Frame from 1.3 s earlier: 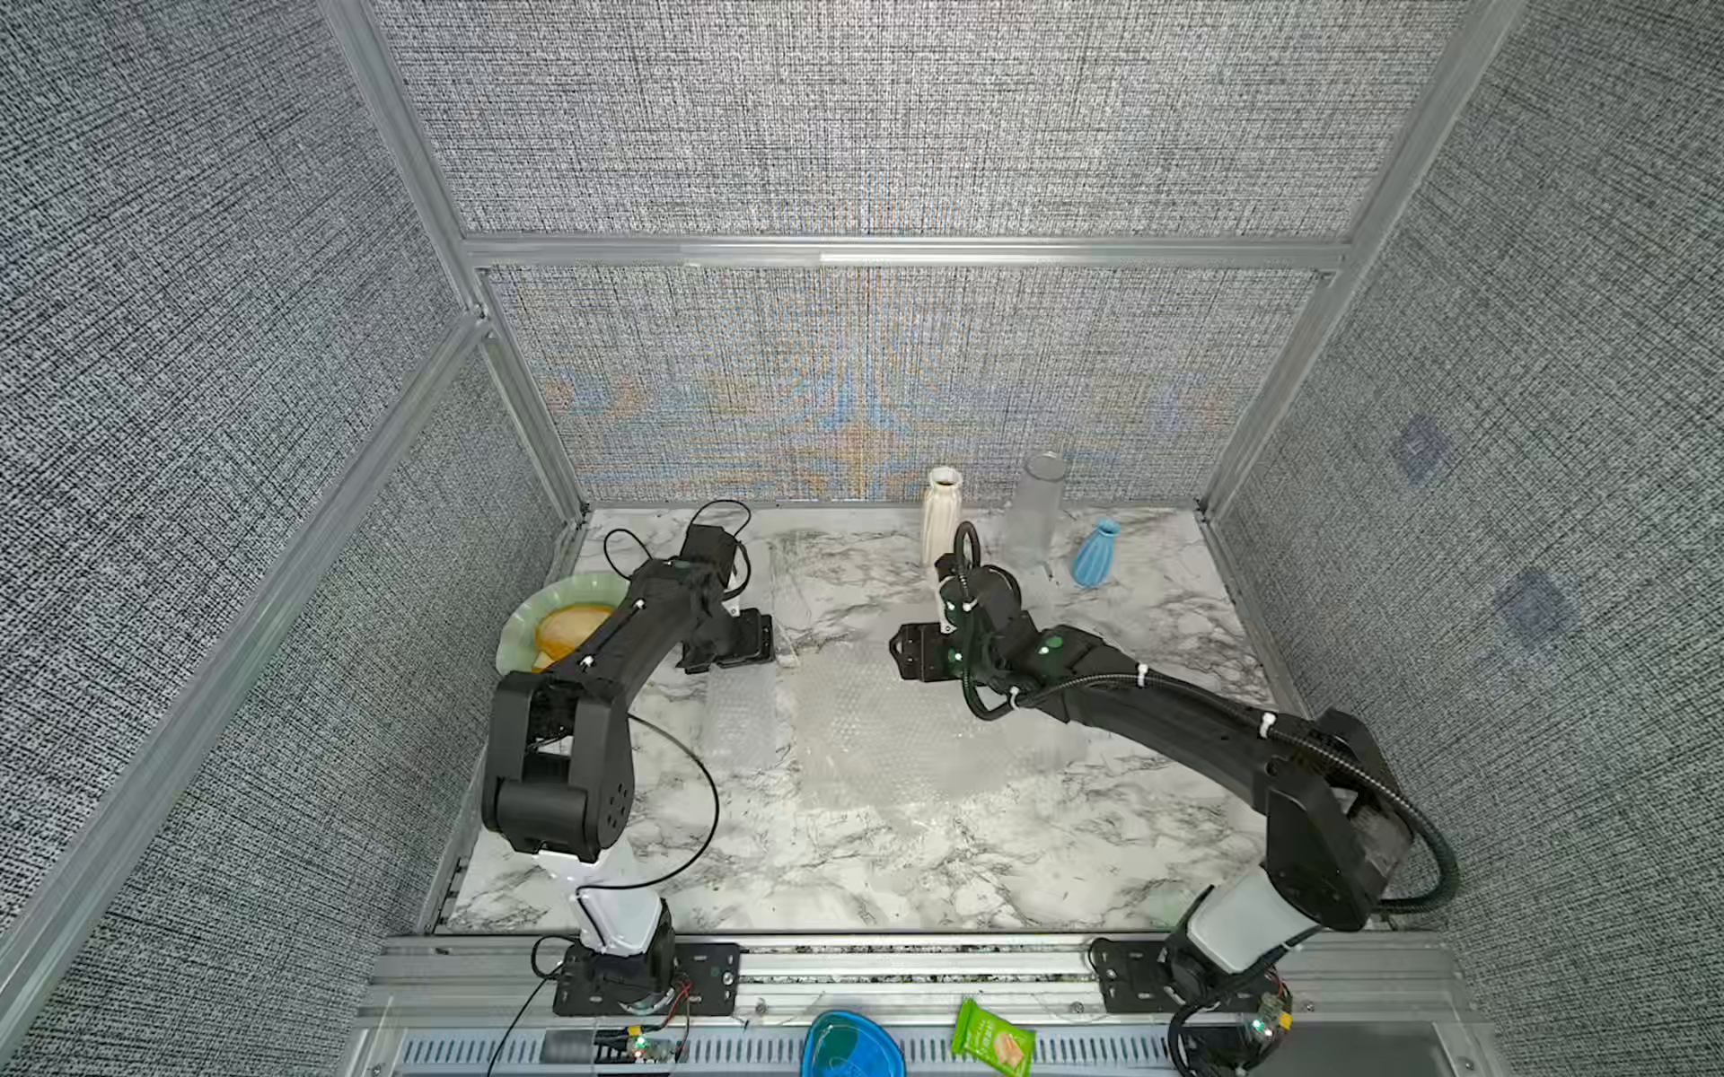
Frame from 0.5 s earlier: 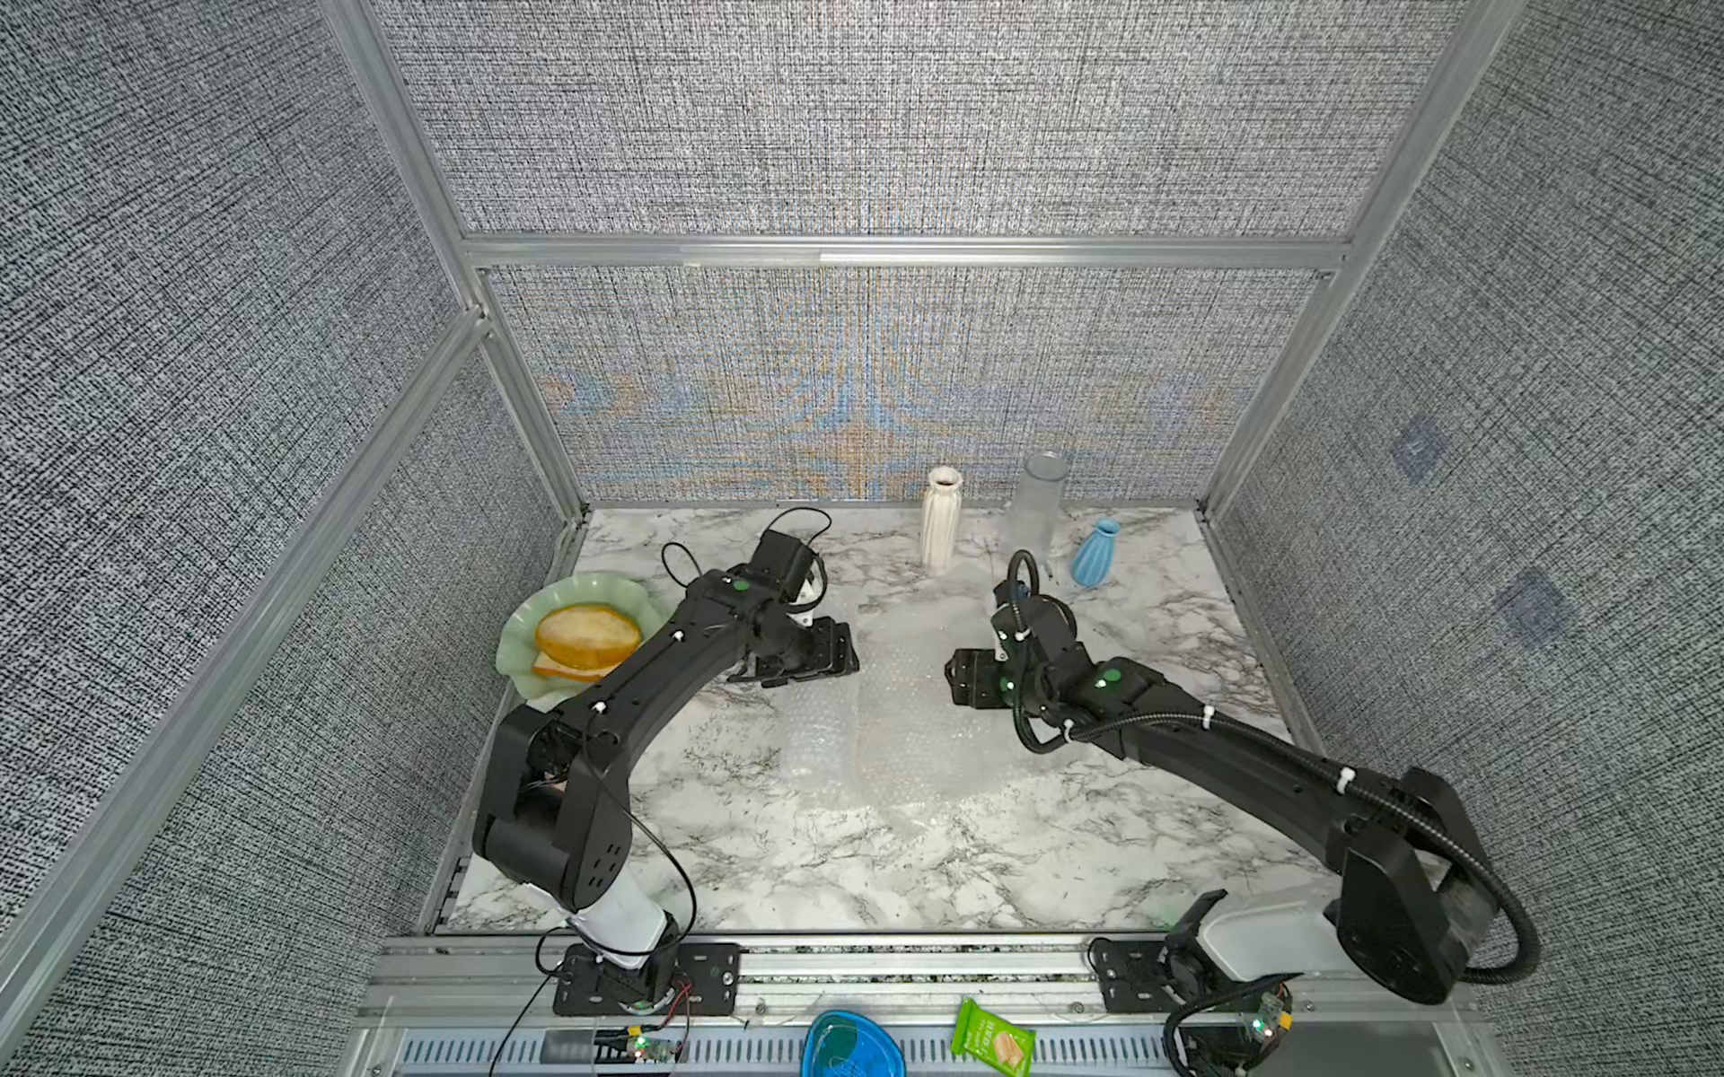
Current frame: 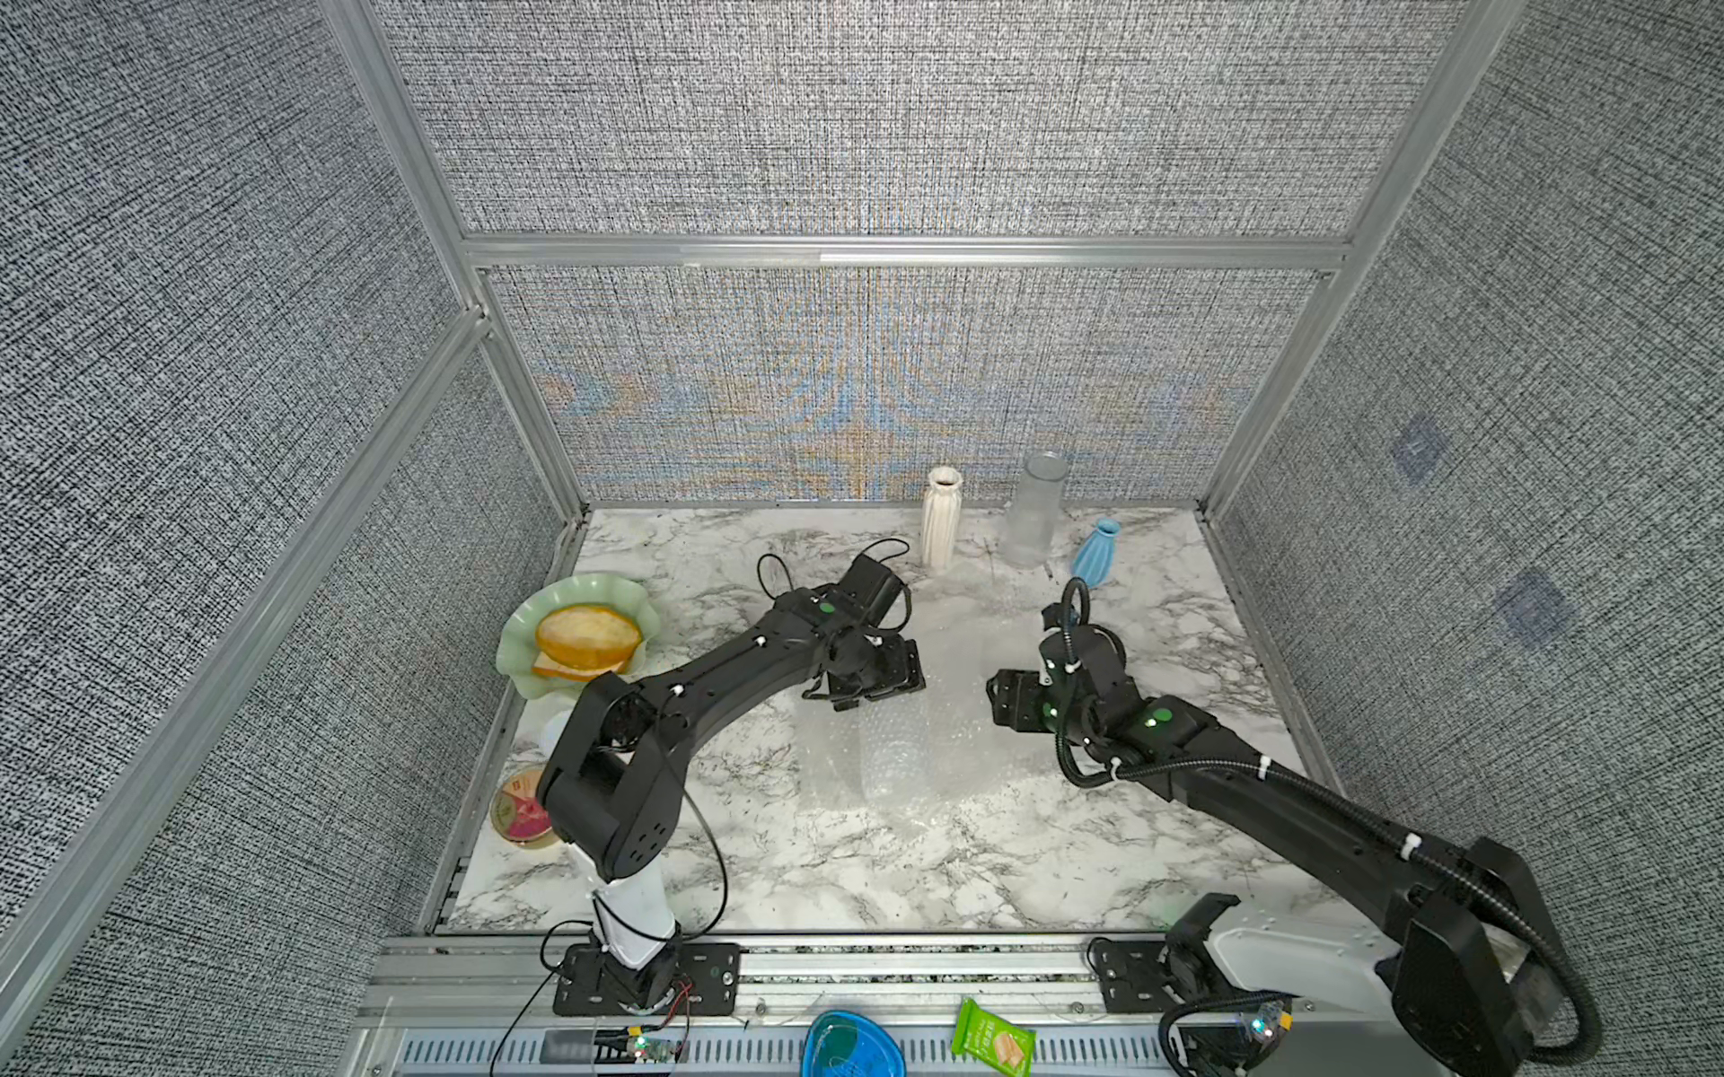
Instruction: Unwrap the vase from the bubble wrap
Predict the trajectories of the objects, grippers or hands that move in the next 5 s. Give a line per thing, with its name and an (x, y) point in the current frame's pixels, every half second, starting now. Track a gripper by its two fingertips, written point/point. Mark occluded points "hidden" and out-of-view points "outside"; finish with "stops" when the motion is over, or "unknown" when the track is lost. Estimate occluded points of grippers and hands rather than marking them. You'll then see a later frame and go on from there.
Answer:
clear glass vase: (892, 735) (902, 738) (913, 740) (924, 743) (920, 743) (920, 743) (927, 743) (940, 741) stops
left gripper: (921, 684)/(916, 649) (937, 683)/(931, 648) (952, 682)/(946, 647) (967, 681)/(962, 646) (886, 676)/(873, 642) (837, 688)/(820, 655) (853, 692)/(837, 660) (876, 680)/(863, 646) (891, 672)/(880, 637) (872, 683)/(859, 648) (865, 688)/(851, 653)
right gripper: (989, 681)/(994, 722) (1001, 679)/(1007, 722) (1014, 678)/(1019, 722) (1026, 676)/(1032, 722) (957, 667)/(964, 711) (893, 672)/(899, 715) (889, 682)/(897, 724) (916, 685)/(922, 724) (933, 687)/(939, 725) (909, 689)/(919, 730) (909, 678)/(919, 721)

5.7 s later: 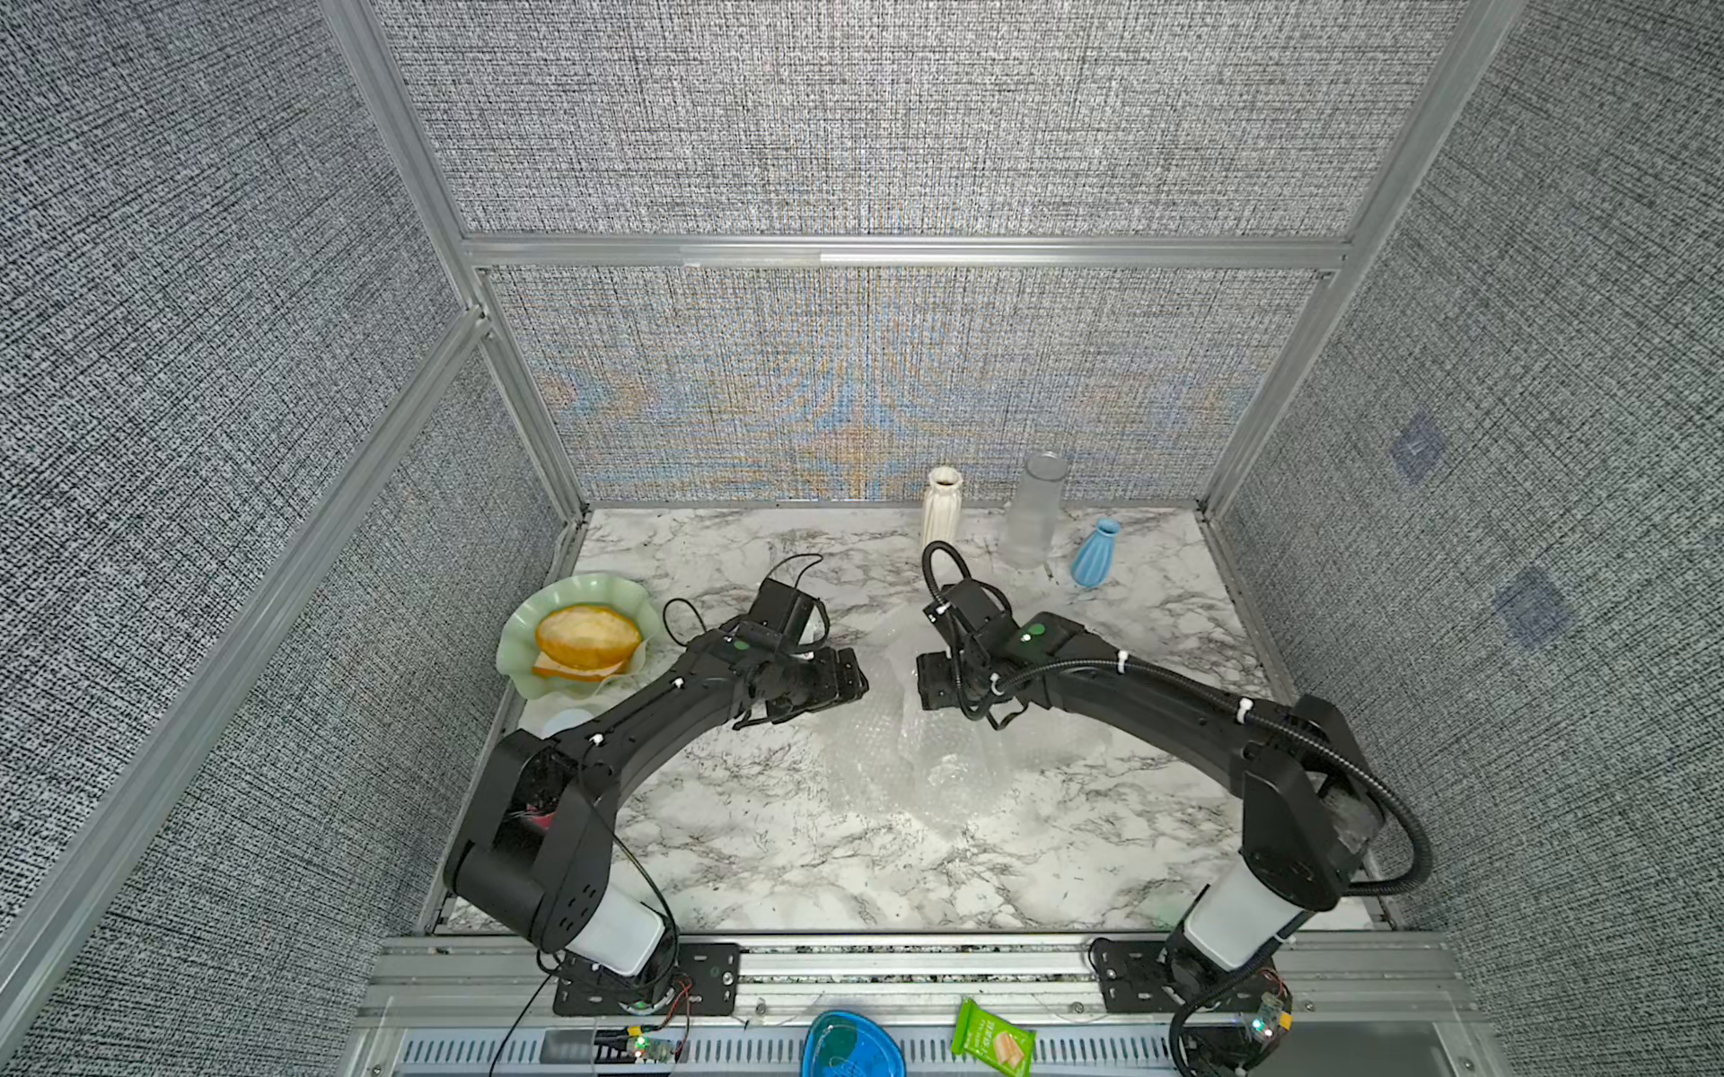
clear glass vase: (956, 740) (957, 740) (958, 740) (954, 736) (941, 735) (933, 735) (934, 733) (935, 732) (935, 732) (925, 732) (908, 732)
left gripper: (867, 689)/(854, 654) (856, 687)/(840, 652) (853, 687)/(839, 654) (847, 687)/(829, 654) (850, 691)/(831, 656) (853, 688)/(832, 653) (873, 676)/(854, 641) (915, 691)/(910, 652) (940, 707)/(942, 667) (922, 711)/(923, 668) (891, 711)/(891, 668)
right gripper: (919, 662)/(924, 708) (877, 688)/(893, 732) (878, 689)/(893, 727) (907, 662)/(912, 702) (928, 659)/(912, 697) (932, 640)/(913, 676) (951, 635)/(950, 670) (1007, 666)/(1006, 703) (1028, 680)/(1025, 717) (1029, 673)/(1026, 713) (1011, 670)/(1012, 710)

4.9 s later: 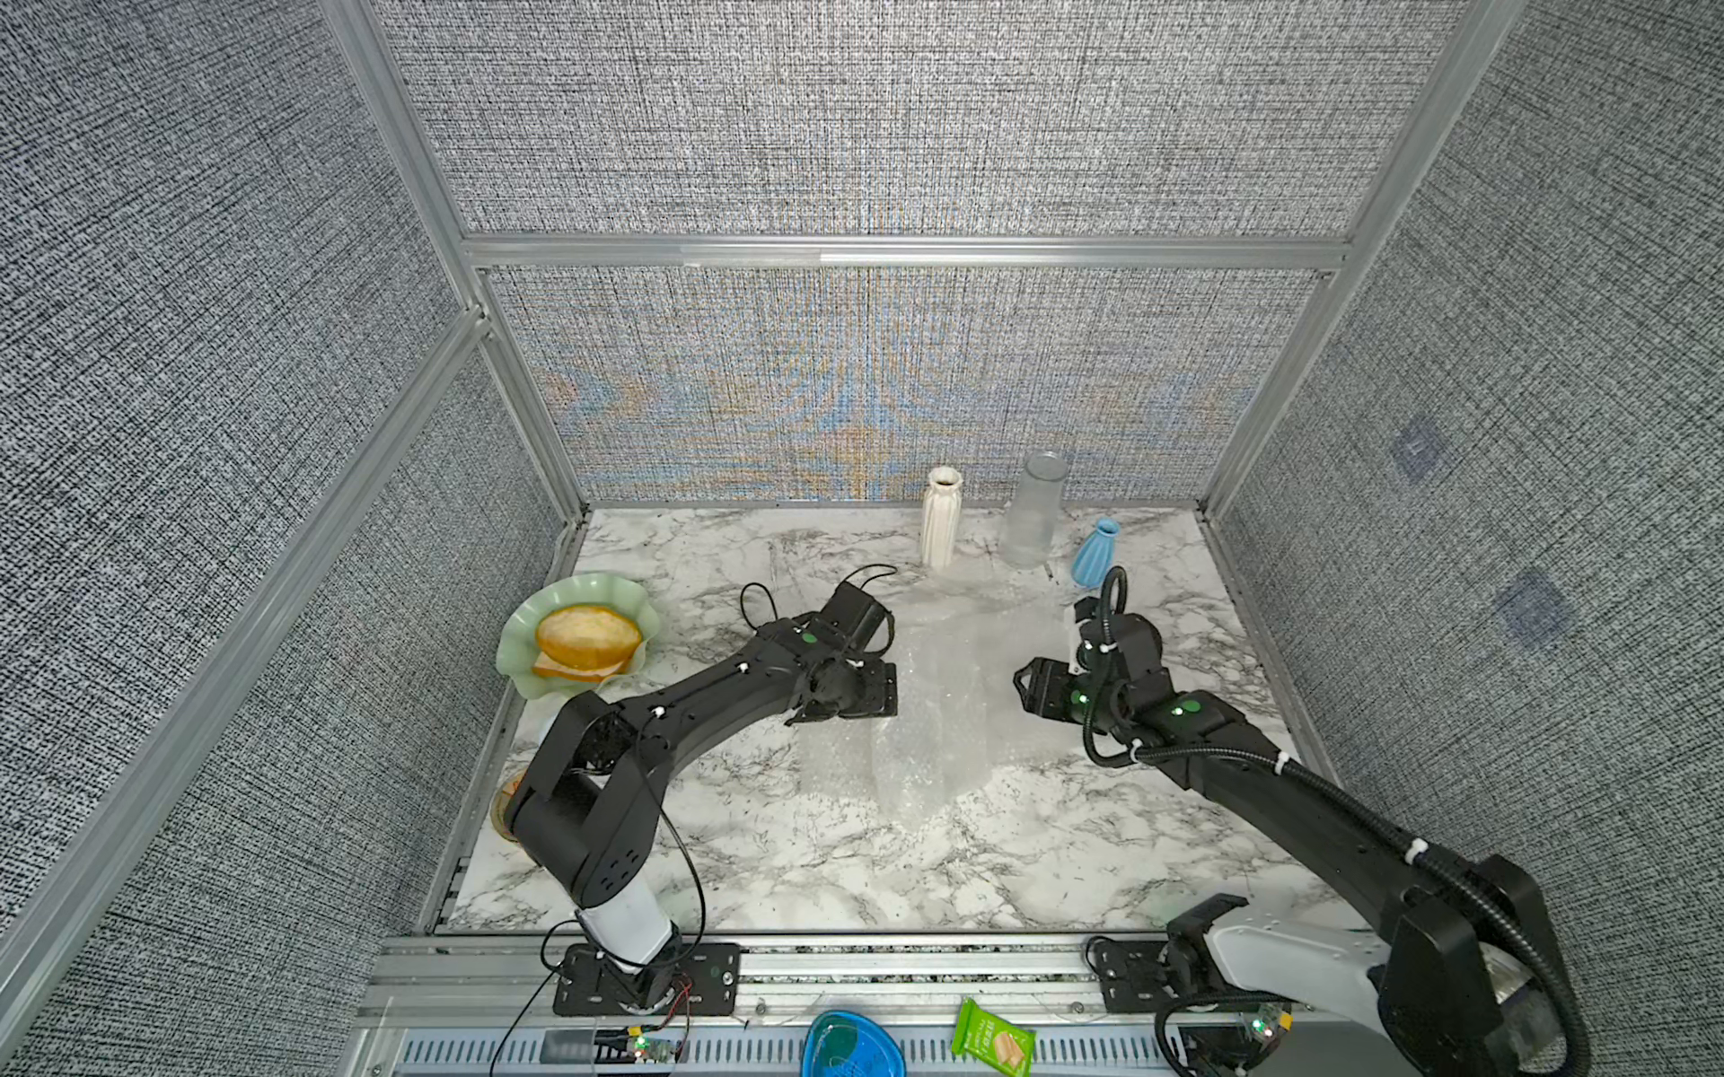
left gripper: (894, 711)/(894, 668) (878, 714)/(875, 670) (875, 689)/(873, 646) (921, 662)/(927, 619) (967, 692)/(986, 657) (956, 722)/(980, 697) (956, 716)/(983, 697) (956, 711)/(983, 689) (956, 681)/(978, 654) (932, 657)/(948, 619) (899, 669)/(913, 630)
right gripper: (1021, 668)/(1021, 708) (973, 679)/(978, 716) (937, 722)/(956, 759) (975, 700)/(991, 743) (1053, 687)/(1061, 735) (1061, 692)/(1069, 740) (1064, 689)/(1069, 738) (1061, 687)/(1067, 735) (1053, 687)/(1059, 735) (1032, 687)/(1043, 732) (1013, 687)/(1023, 730)

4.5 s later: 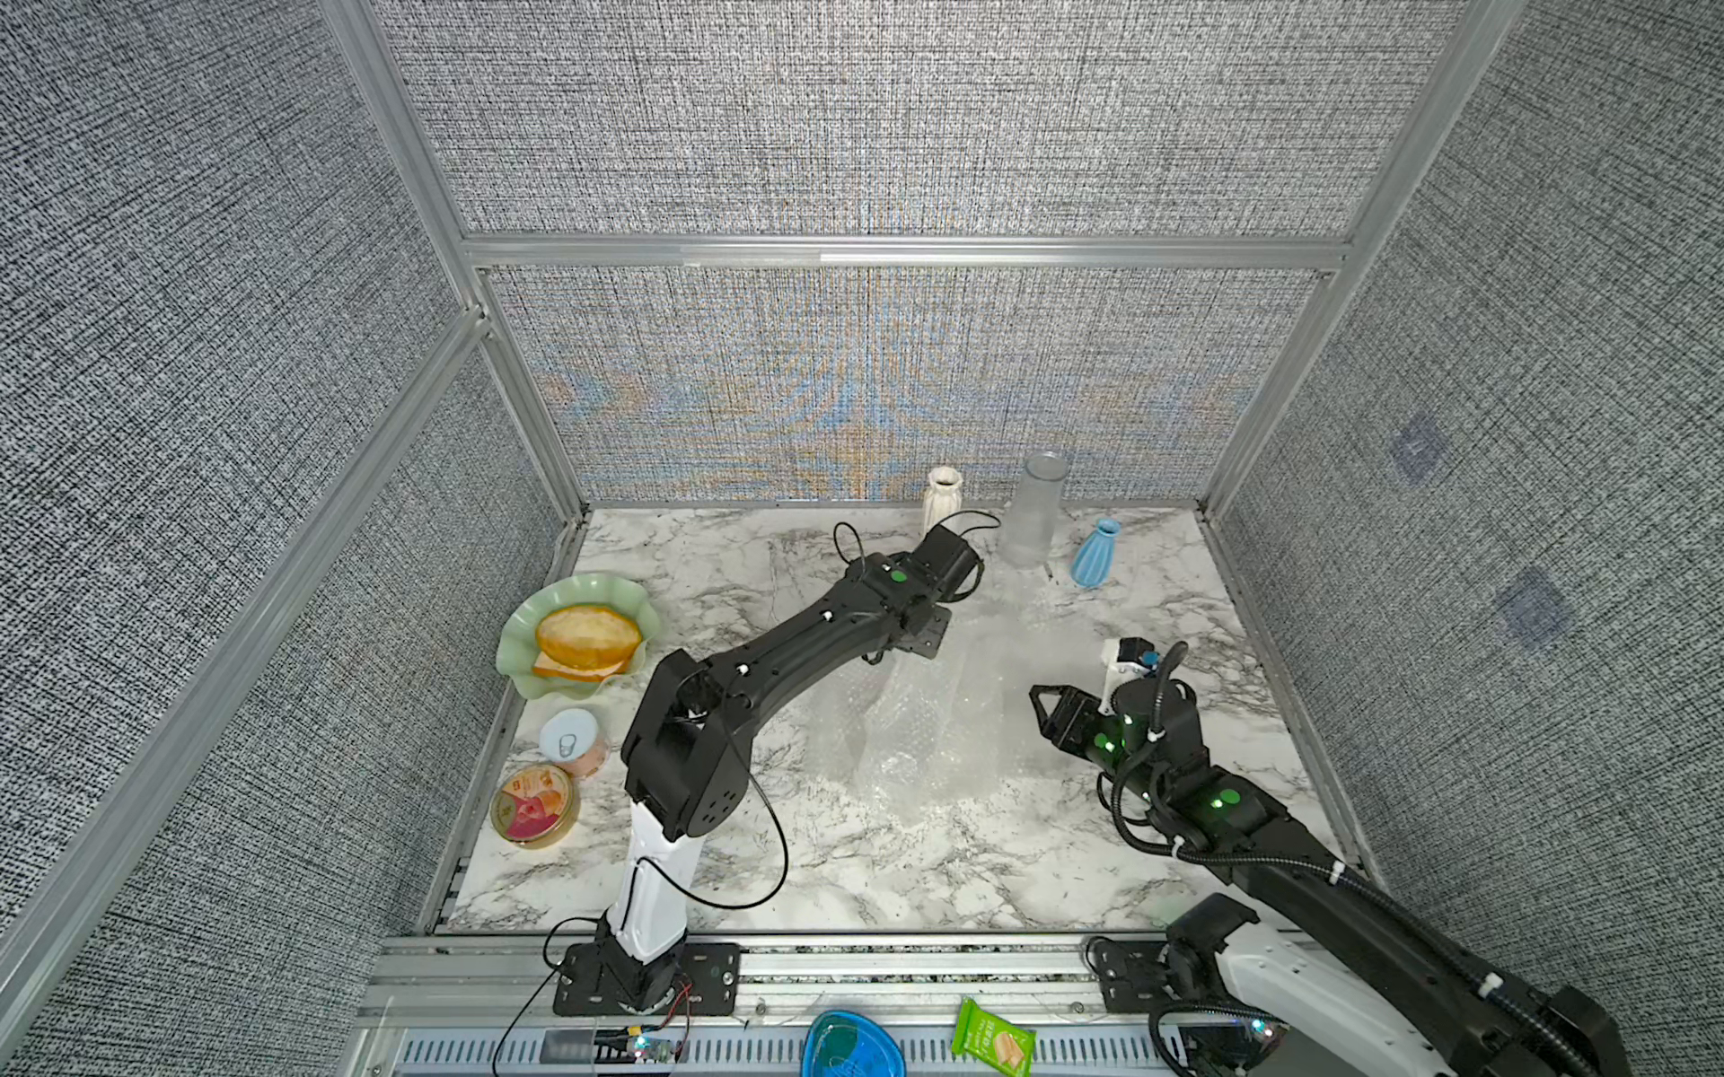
left gripper: (932, 657)/(948, 619) (899, 669)/(913, 630) (866, 682)/(878, 640) (856, 730)/(876, 688) (895, 774)/(918, 733) (913, 797)/(945, 759) (975, 771)/(998, 747) (958, 763)/(979, 740) (893, 769)/(912, 732) (843, 772)/(856, 726) (811, 770)/(814, 722)
right gripper: (1032, 687)/(1043, 732) (1013, 687)/(1023, 730) (994, 687)/(1003, 728) (989, 687)/(994, 727) (1005, 688)/(1010, 727) (1013, 695)/(1021, 732) (1010, 695)/(1019, 732) (1008, 691)/(1016, 728) (986, 686)/(992, 725) (932, 681)/(938, 722) (867, 676)/(875, 719)

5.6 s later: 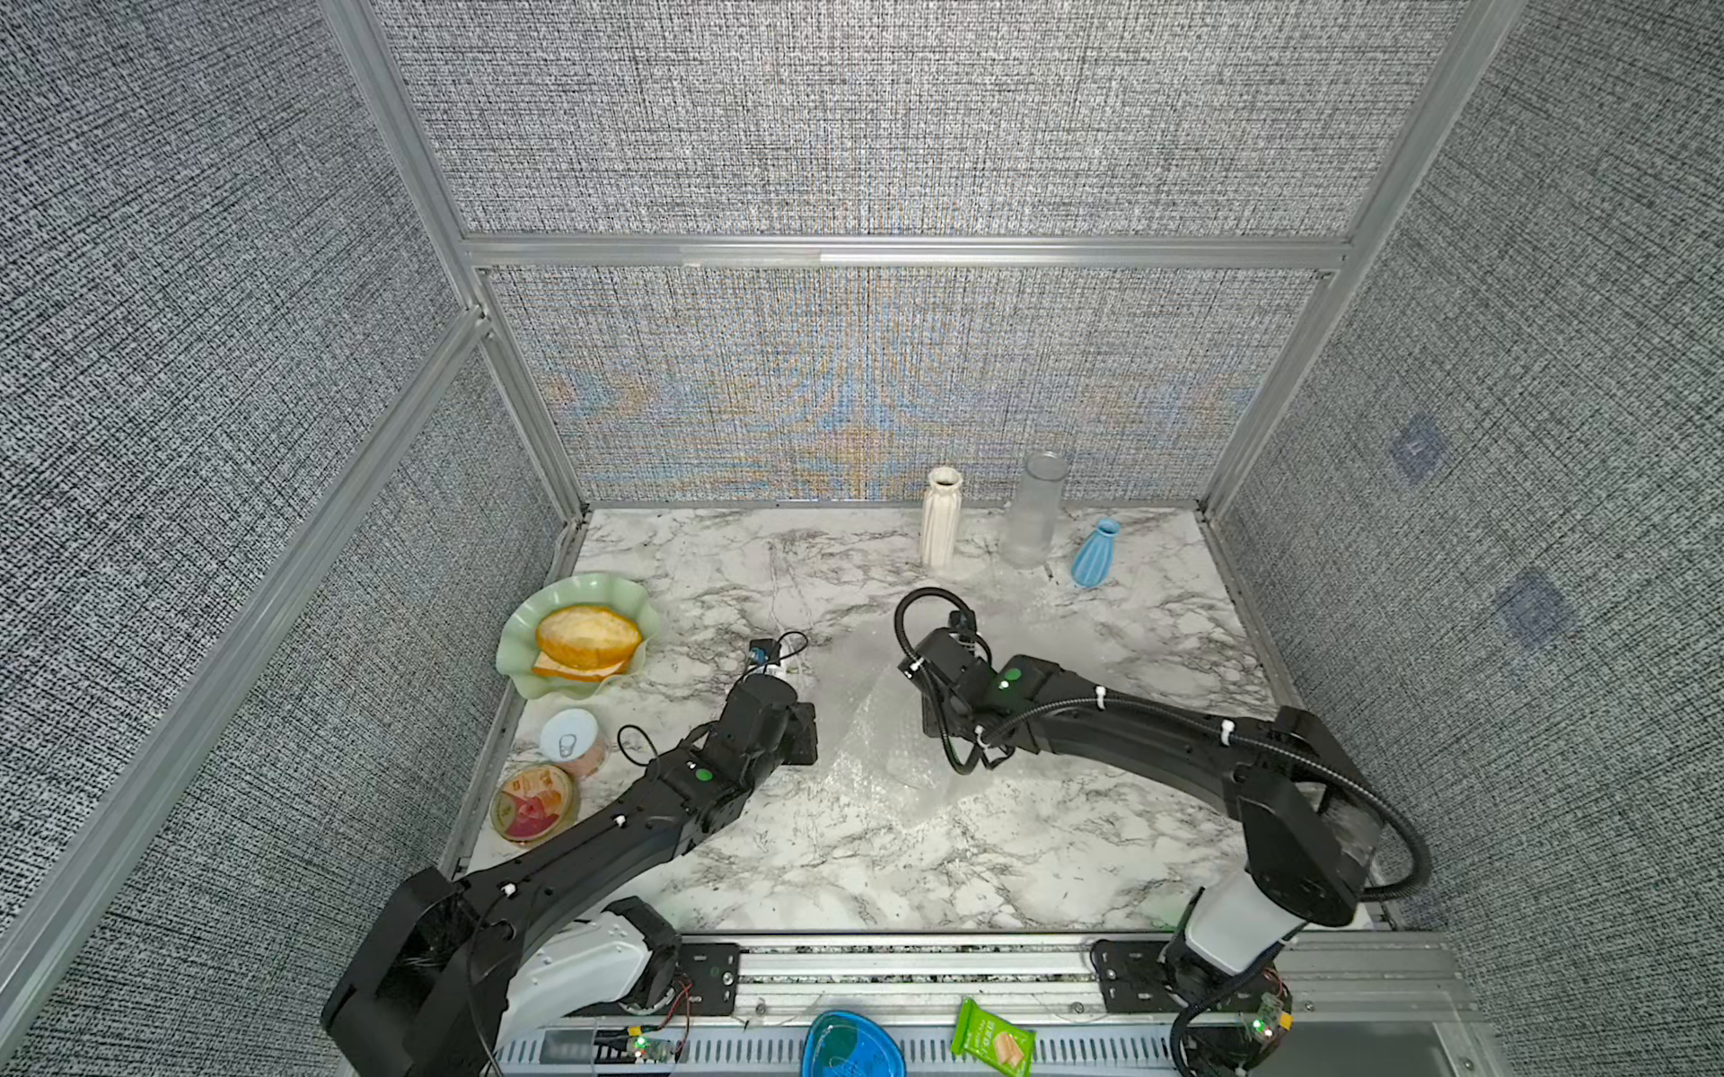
clear glass vase: (878, 722) (881, 719) (881, 719) (883, 719) (900, 720) (919, 722) (933, 724) stops
left gripper: (814, 762)/(814, 714) (820, 759)/(823, 708) (824, 756)/(827, 704) (824, 752)/(827, 701) (832, 719)/(836, 669) (855, 683)/(863, 635) (928, 672)/(945, 627) (1002, 681)/(1024, 641) (997, 687)/(1016, 646) (999, 679)/(1018, 638) (994, 652)/(1012, 608)
right gripper: (919, 689)/(927, 735) (979, 705)/(984, 750) (974, 680)/(976, 724) (979, 708)/(980, 753) (1001, 732)/(998, 775) (1025, 750)/(1020, 790) (1045, 743)/(1042, 783) (1069, 743)/(1064, 781) stops

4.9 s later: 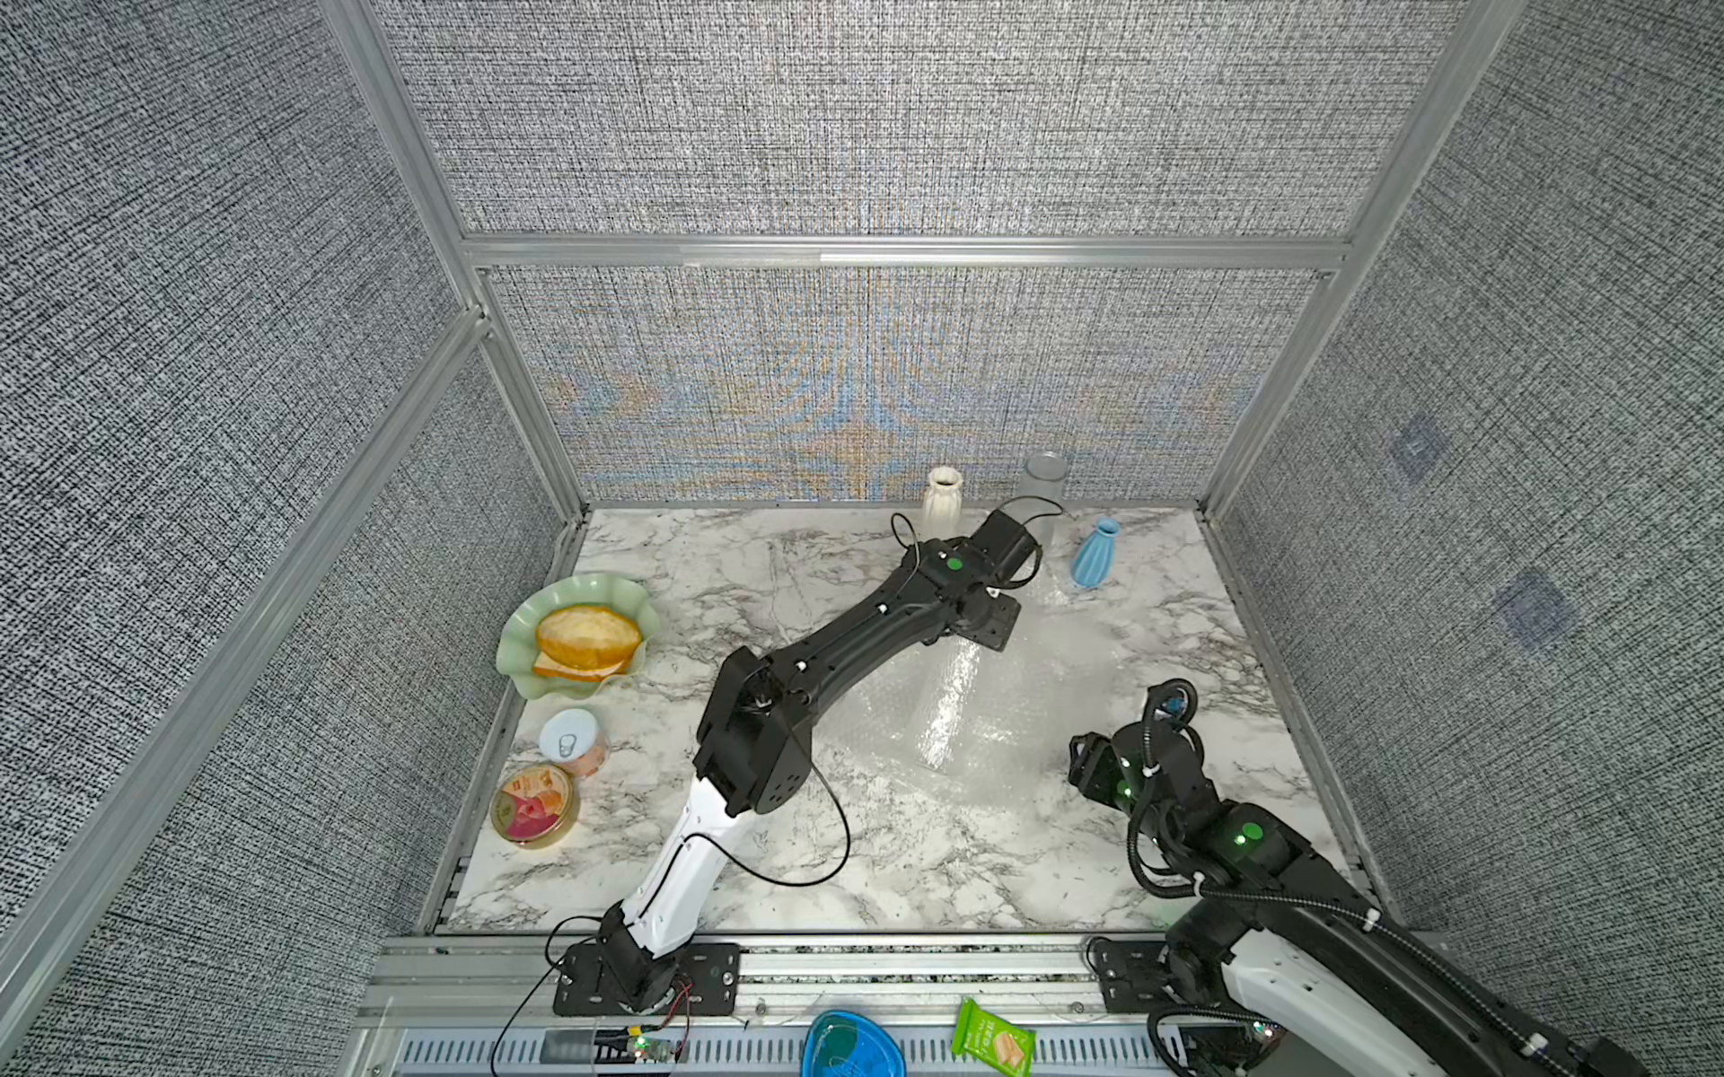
clear glass vase: (935, 714) (932, 719) (940, 728) (948, 737) (957, 750) (962, 761) stops
left gripper: (999, 649)/(1018, 606) (973, 665)/(989, 617) (968, 695)/(983, 648) (963, 726)/(977, 679) (973, 752)/(991, 703) (974, 768)/(1004, 711) (971, 787)/(1006, 719) (975, 810)/(1000, 729) stops
right gripper: (1072, 740)/(1069, 781) (1075, 738)/(1072, 781) (1076, 737)/(1073, 781) (1077, 736)/(1074, 781) (1044, 746)/(1060, 803) (987, 780)/(1025, 844) (961, 784)/(994, 854) (988, 732)/(973, 831) stops

